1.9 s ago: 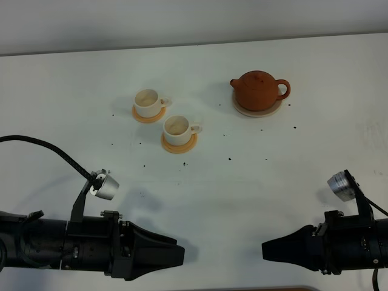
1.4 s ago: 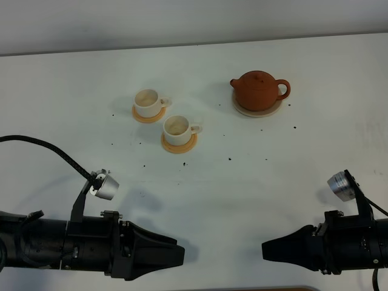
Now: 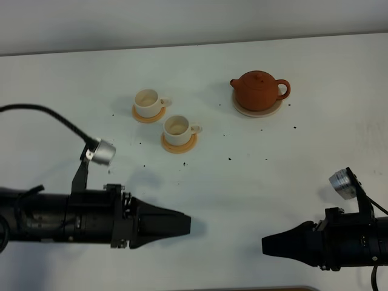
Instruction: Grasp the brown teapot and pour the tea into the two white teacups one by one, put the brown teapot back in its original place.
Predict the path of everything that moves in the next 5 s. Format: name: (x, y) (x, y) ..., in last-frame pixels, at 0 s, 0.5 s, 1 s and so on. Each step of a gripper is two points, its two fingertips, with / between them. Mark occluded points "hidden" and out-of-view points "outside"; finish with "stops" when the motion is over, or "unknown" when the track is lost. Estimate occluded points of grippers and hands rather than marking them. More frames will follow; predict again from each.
left gripper: (190, 219)/(189, 232) (153, 216)/(148, 229) (51, 209)/(46, 224) outside outside outside outside outside outside outside outside
right gripper: (263, 252)/(263, 240) (258, 226)/(257, 214) (254, 200)/(252, 188) (252, 180)/(251, 168) (254, 173)/(253, 161) (254, 175)/(253, 162) (255, 174)/(254, 162) (262, 147)/(263, 141) (275, 86)/(284, 97) (288, 25)/(304, 53) (289, 18)/(303, 42)

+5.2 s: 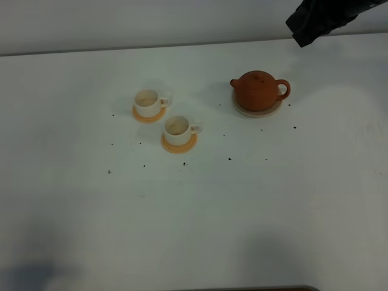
right gripper: (288, 25)/(299, 44) (291, 51)/(303, 62) (289, 69)/(305, 78) (284, 83)/(305, 92) (284, 84)/(301, 91) (281, 88)/(294, 95) (281, 88)/(293, 96) (283, 87)/(296, 96) (282, 88)/(296, 97) (282, 90)/(296, 99) (283, 92)/(297, 101)

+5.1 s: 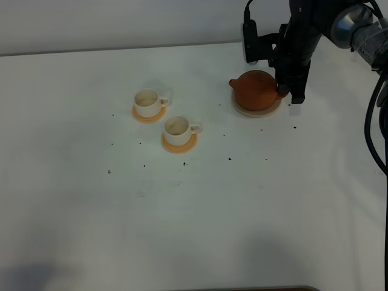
brown teapot: (256, 90) (256, 90) (256, 91) (255, 89) (252, 83) (225, 73) (200, 71) (192, 78) (184, 83) (179, 81) hidden
right gripper: (283, 92)/(297, 102) (283, 91)/(297, 101) (282, 90)/(297, 101) (281, 86)/(297, 97) (278, 83)/(290, 93) (251, 79)/(258, 91) (226, 80)/(231, 96) (217, 87)/(222, 104) (208, 92)/(214, 111) (203, 89)/(211, 109) (199, 83)/(207, 102)

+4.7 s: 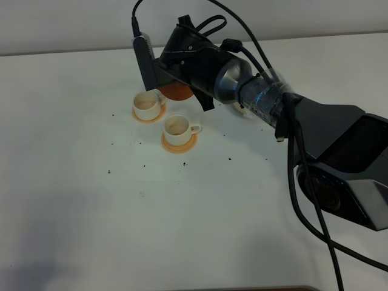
brown teapot: (177, 80) hidden hidden hidden (172, 72) (172, 72) (172, 71) (172, 70) (173, 68) (171, 67) (170, 66)
right gripper: (201, 88)/(209, 109) (198, 79)/(206, 96) (195, 70)/(202, 84) (194, 64)/(202, 78) (194, 61)/(202, 75) (193, 59)/(201, 72) (193, 57)/(202, 69) (193, 54)/(202, 66) (193, 51)/(203, 62) (190, 48)/(201, 58) (188, 47)/(199, 57)

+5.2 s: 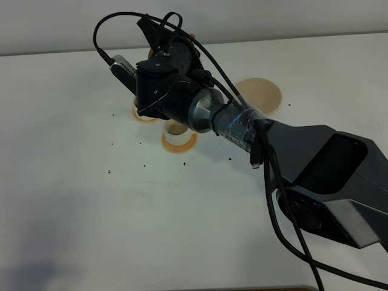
brown teapot: (169, 65) (170, 65) (169, 67) (180, 74) (190, 81) (199, 86) (202, 85) (204, 86) (214, 124) hidden hidden
right gripper: (187, 47)/(198, 56) (188, 47)/(199, 56) (187, 50)/(198, 60) (199, 66)/(208, 78) (212, 81)/(218, 96) (222, 94)/(226, 111) (225, 95)/(228, 112) (229, 98)/(230, 116) (237, 131)/(241, 151) (233, 123)/(244, 147) (228, 102)/(238, 120)

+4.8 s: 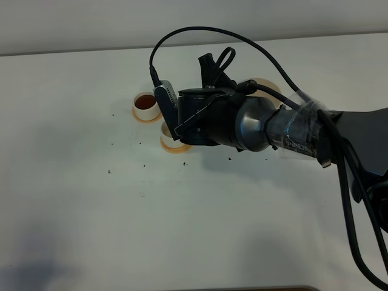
brown teapot: hidden (202, 101) (202, 101) (202, 100) (202, 99) (197, 98) (196, 97) (193, 96) (190, 94) stops
right gripper: (229, 106)/(239, 124) (226, 95)/(236, 110) (224, 89)/(234, 102) (223, 87)/(233, 99) (221, 83)/(233, 94) (214, 81)/(227, 90) (212, 79)/(226, 88) (208, 76)/(223, 84) (204, 74)/(219, 81) (204, 71)/(218, 78) (202, 69)/(218, 75)

